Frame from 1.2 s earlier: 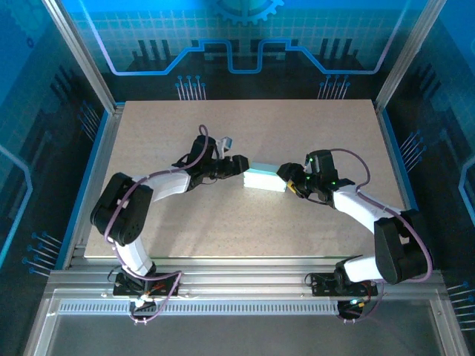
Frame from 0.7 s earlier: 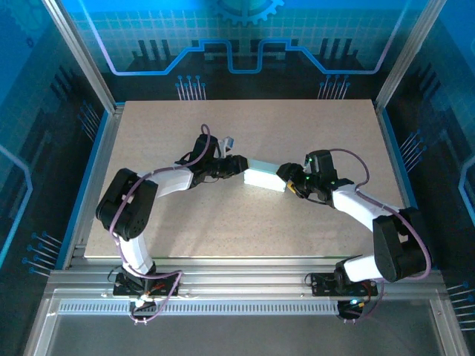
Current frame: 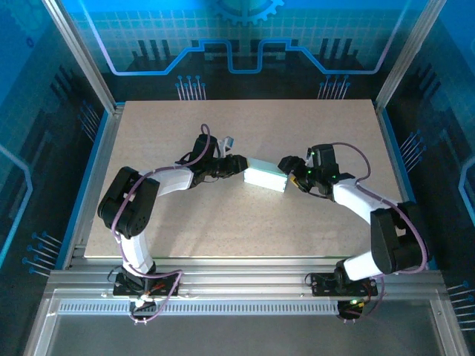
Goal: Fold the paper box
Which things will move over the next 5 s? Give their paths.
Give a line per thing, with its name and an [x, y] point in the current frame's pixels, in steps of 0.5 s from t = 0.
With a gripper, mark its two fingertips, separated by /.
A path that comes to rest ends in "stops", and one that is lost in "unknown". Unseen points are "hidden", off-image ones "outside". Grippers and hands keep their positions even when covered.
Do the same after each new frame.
robot's left gripper: [243, 168]/[248, 166] [243, 168]/[247, 166] [238, 170]/[248, 164] [235, 166]/[244, 161] [234, 168]/[244, 162] [230, 172]/[245, 164] [235, 171]/[244, 166] stops

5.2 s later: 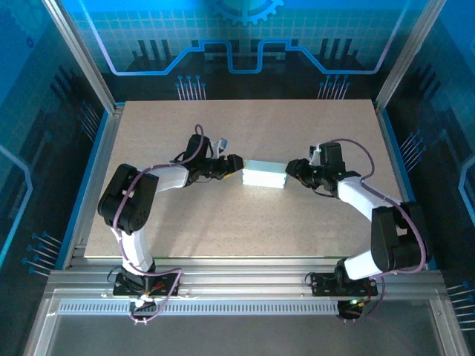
light blue paper box: [265, 174] [265, 174] [266, 174] [266, 174] [266, 175] [270, 160] [272, 149] [268, 153] stops
robot's left gripper: [235, 171]/[244, 167] [236, 170]/[245, 166] [237, 168]/[246, 165] [237, 168]/[246, 165] [237, 168]/[246, 165] [225, 162]/[240, 158] [210, 168]/[226, 163] [205, 166]/[221, 161] [169, 166]/[194, 166] [154, 171]/[178, 170] [157, 166]/[181, 166]
robot's right gripper: [286, 169]/[293, 174] [286, 168]/[298, 173] [267, 179]/[282, 160] [274, 177]/[280, 163] [278, 176]/[281, 168] [287, 165]/[292, 157] [279, 156]/[283, 149] [268, 171]/[278, 149] [301, 165]/[327, 157] [311, 174]/[337, 170] [307, 169]/[332, 165]

